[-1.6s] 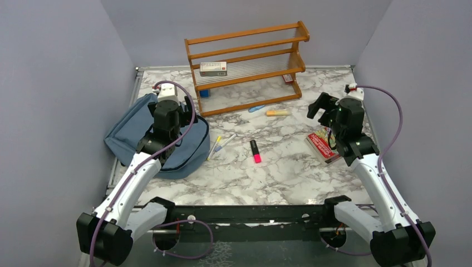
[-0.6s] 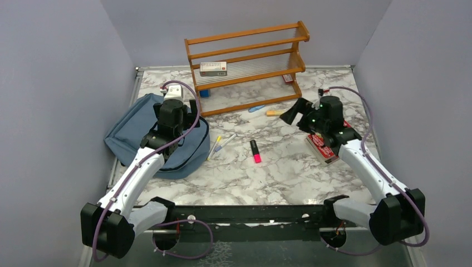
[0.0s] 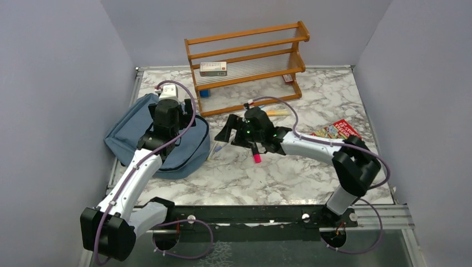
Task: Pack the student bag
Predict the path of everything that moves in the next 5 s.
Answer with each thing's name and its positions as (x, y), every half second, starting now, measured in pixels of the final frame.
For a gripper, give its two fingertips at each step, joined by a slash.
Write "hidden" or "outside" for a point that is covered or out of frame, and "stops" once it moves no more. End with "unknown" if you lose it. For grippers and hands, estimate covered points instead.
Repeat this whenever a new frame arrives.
blue backpack: (158, 137) (158, 137) (158, 137) (159, 139) (195, 146) (221, 147) stops
robot's left gripper: (167, 116)/(190, 113) (166, 117)/(189, 113) (166, 117)/(189, 113) (163, 117)/(185, 113) (160, 108)/(184, 104) (171, 111)/(193, 108) (181, 114)/(202, 113) (187, 115)/(206, 113) (189, 122)/(207, 118) (195, 128)/(212, 124) (201, 134)/(217, 131)
robot's right gripper: (216, 138)/(230, 143) (198, 138)/(211, 142) (198, 143)/(202, 145) (196, 138)/(196, 138) (227, 140)/(227, 140) (261, 138)/(266, 137) (264, 131)/(274, 129) (247, 115)/(256, 113) (235, 111)/(244, 109) (226, 107)/(234, 105) (230, 113)/(233, 112)

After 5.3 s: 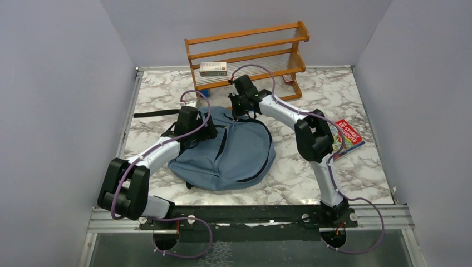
blue backpack: (221, 148) (223, 148) (223, 150) (220, 152) (219, 152) (218, 152) (219, 155) (213, 151) (208, 148) (201, 148) (202, 153)
robot's left gripper: (201, 135)/(216, 131) (201, 135)/(216, 131) (197, 120)/(216, 118) (196, 108)/(216, 106) (204, 110)/(220, 102) (212, 115)/(226, 102) (216, 118)/(226, 107) (221, 114)/(221, 114) (207, 111)/(207, 111) (198, 112)/(198, 112) (190, 112)/(202, 101)
robot's right gripper: (232, 115)/(232, 115) (233, 104)/(233, 104) (234, 109)/(234, 109) (229, 107)/(229, 107) (226, 106)/(226, 106) (225, 107)/(225, 107) (224, 110)/(224, 110) (225, 112)/(225, 112) (238, 122)/(238, 122) (254, 150)/(254, 150) (257, 147)/(257, 147)

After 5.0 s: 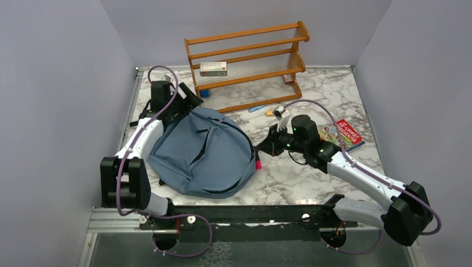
blue backpack: (202, 153) (208, 151) (209, 153) (209, 154) (210, 154) (211, 154) (213, 152) (217, 146) (221, 140) stops
robot's left gripper: (189, 111)/(202, 101) (205, 89)/(220, 99) (228, 99)/(231, 117) (245, 118)/(243, 133) (249, 122)/(245, 138) (247, 126)/(245, 131) (244, 123)/(244, 123) (238, 105)/(238, 105) (230, 97)/(230, 97) (223, 93)/(223, 93) (212, 86)/(226, 98)
robot's right gripper: (257, 146)/(257, 146) (253, 123)/(253, 123) (251, 126)/(251, 126) (252, 128)/(252, 128) (252, 128)/(252, 128) (256, 126)/(256, 126) (260, 124)/(260, 124) (251, 150)/(251, 150) (246, 165)/(246, 165) (236, 161)/(236, 161) (248, 146)/(248, 146)

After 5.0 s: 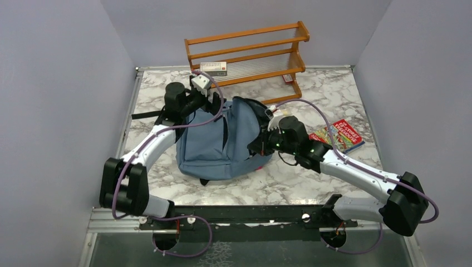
robot's left gripper: (212, 87)/(226, 98) (224, 111)/(237, 129) (240, 129)/(250, 147) (252, 133)/(258, 143) (256, 139)/(256, 139) (255, 144)/(255, 144) (261, 154)/(261, 154) (250, 155)/(250, 155) (227, 149)/(227, 149) (218, 139)/(230, 144) (235, 122)/(250, 128)
robot's right gripper: (248, 146)/(248, 146) (251, 137)/(251, 137) (250, 136)/(250, 136) (249, 138)/(249, 138) (251, 136)/(251, 136) (261, 132)/(272, 132) (261, 137)/(273, 138) (271, 136)/(271, 136) (271, 135)/(271, 135) (273, 137)/(273, 137) (274, 138)/(283, 139)

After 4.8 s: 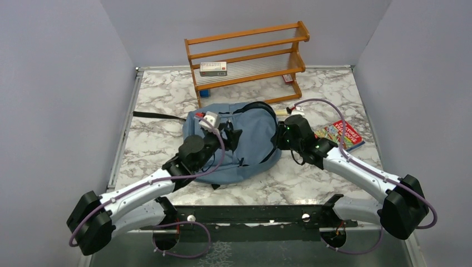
robot's left gripper: (226, 124)/(241, 129) (238, 129)/(253, 134) (246, 125)/(260, 129) (258, 130)/(274, 135) (264, 140)/(280, 146) (269, 142)/(278, 146) (267, 138)/(267, 138) (224, 131)/(224, 131) (190, 144)/(190, 144) (182, 157)/(192, 150) (180, 132)/(196, 125)
robot's right gripper: (272, 139)/(277, 139) (274, 131)/(284, 132) (286, 130)/(286, 130) (284, 141)/(284, 141) (279, 144)/(279, 144) (278, 143)/(278, 143) (280, 143)/(280, 143) (282, 143)/(282, 143) (282, 141)/(282, 141) stops

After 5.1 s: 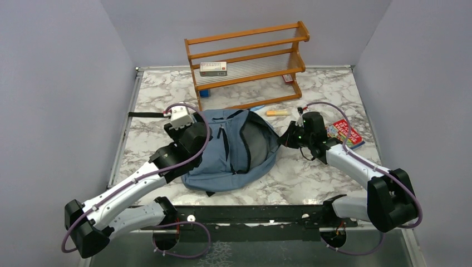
robot's left gripper: (183, 128)/(200, 121) (216, 123)/(236, 124) (246, 114)/(266, 120) (253, 128)/(267, 137) (248, 130)/(249, 131) (198, 125)/(198, 125) (188, 156)/(189, 154) (186, 156)/(192, 152) (185, 155)/(191, 151) (185, 152)/(190, 148) (195, 122)/(198, 121)
robot's right gripper: (279, 140)/(279, 140) (278, 140)/(278, 140) (278, 141)/(278, 141) (278, 141)/(278, 141) (278, 141)/(278, 141) (279, 138)/(279, 138) (279, 138)/(279, 138) (279, 134)/(284, 134) (257, 126)/(261, 126) (225, 160)/(228, 160) (222, 162)/(224, 162)

